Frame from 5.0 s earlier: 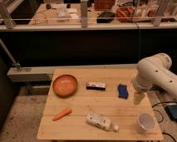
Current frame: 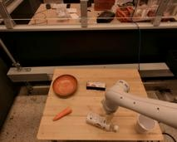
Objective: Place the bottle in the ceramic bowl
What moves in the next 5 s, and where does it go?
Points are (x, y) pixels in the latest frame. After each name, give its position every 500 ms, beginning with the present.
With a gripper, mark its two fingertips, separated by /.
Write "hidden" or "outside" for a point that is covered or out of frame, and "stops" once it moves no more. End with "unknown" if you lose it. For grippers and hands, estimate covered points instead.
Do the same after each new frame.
white plastic bottle: (101, 122) (99, 120) (98, 118) (96, 115) (95, 113) (94, 111) (92, 108) (91, 106) (89, 103) (88, 101) (87, 99)
robot's right gripper: (108, 121)/(101, 101) (107, 122)/(101, 103) (106, 123)/(101, 104) (104, 120)/(101, 107) (103, 114)/(102, 112) (102, 111)/(102, 110) (101, 109)/(101, 108) (100, 105)/(100, 104) (99, 100)/(99, 99) (96, 96)/(96, 95) (95, 91)/(95, 90)

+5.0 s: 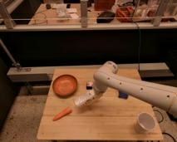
white plastic bottle: (87, 99) (84, 97) (82, 96) (79, 94) (77, 93) (75, 91) (72, 90) (70, 89) (68, 87) (65, 86) (64, 85)
robot's right gripper: (95, 91)/(95, 90) (92, 87)/(92, 86) (87, 83)/(87, 82) (81, 80)/(81, 79) (78, 79)/(78, 78) (75, 78)/(75, 77) (74, 78)/(73, 77) (73, 77)/(72, 76) (72, 77)/(72, 76) stops

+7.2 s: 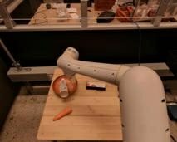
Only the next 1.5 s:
robot's right gripper: (73, 81)/(65, 70) (71, 78)/(67, 73) stops

